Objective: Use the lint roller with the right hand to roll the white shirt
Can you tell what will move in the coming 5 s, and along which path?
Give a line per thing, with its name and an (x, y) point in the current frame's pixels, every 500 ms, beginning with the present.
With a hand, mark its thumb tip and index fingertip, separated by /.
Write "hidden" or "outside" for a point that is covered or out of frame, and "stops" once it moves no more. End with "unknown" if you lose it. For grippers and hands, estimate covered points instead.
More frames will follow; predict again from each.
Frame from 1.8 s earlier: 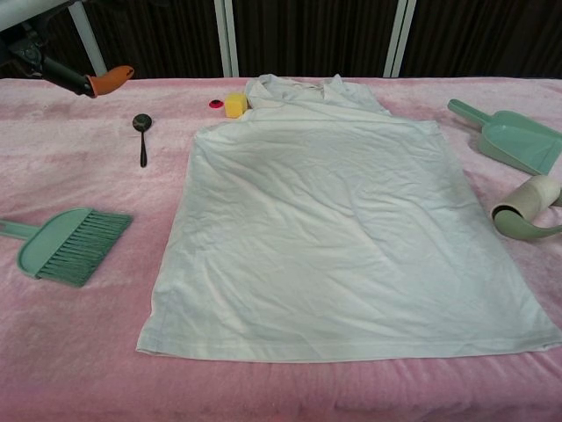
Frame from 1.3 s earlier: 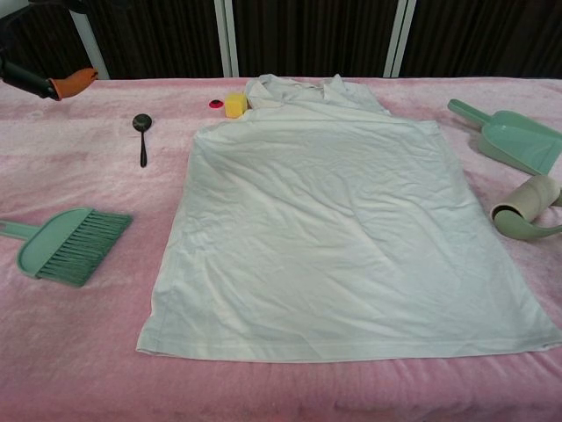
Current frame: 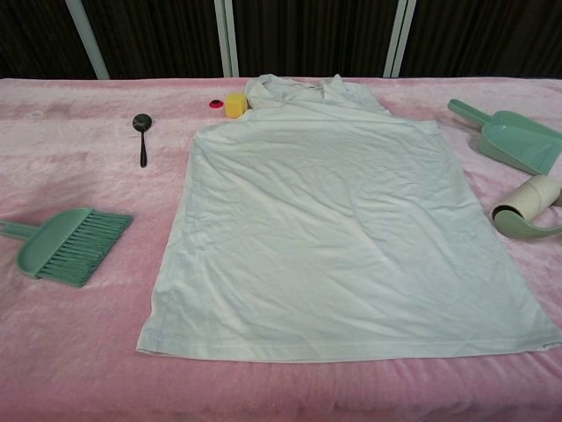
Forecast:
green lint roller: (539, 211) (539, 211) (539, 211) (539, 211) (539, 210) (539, 203) (529, 189) (509, 183) (469, 197) (443, 202) (406, 205)
right robot hand: outside outside outside outside outside outside outside outside (502, 199)/(493, 181) (466, 203)/(458, 185) (427, 207)/(419, 188)

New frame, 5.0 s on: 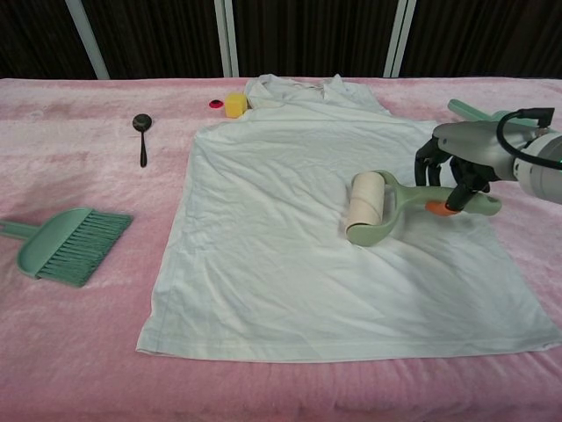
green lint roller: (408, 206) (377, 200) (352, 198) (349, 197) (378, 200) (427, 204) (479, 202) (473, 201) (430, 205) (376, 210) (353, 211)
right robot hand: (429, 207)/(421, 188) (396, 200)/(389, 182) (371, 197)/(363, 179) (366, 196)/(359, 178) (400, 202)/(390, 182) (456, 205)/(445, 185) (518, 199)/(505, 180) (504, 198)/(490, 179) (453, 200)/(440, 183) (401, 211)/(387, 191) (378, 214)/(364, 193)

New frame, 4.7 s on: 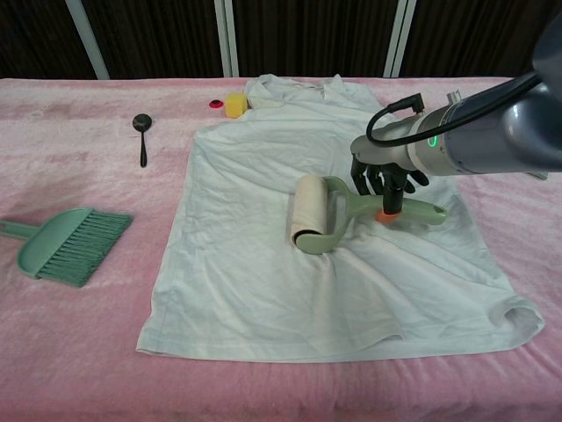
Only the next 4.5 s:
green lint roller: (354, 213) (353, 209) (408, 206) (472, 204) (504, 198) (533, 192) (550, 193) (549, 203) stops
right robot hand: (378, 217)/(364, 195) (378, 212)/(364, 191) (436, 206)/(421, 186) (506, 203)/(489, 183) (546, 197)/(529, 178) outside outside outside outside outside

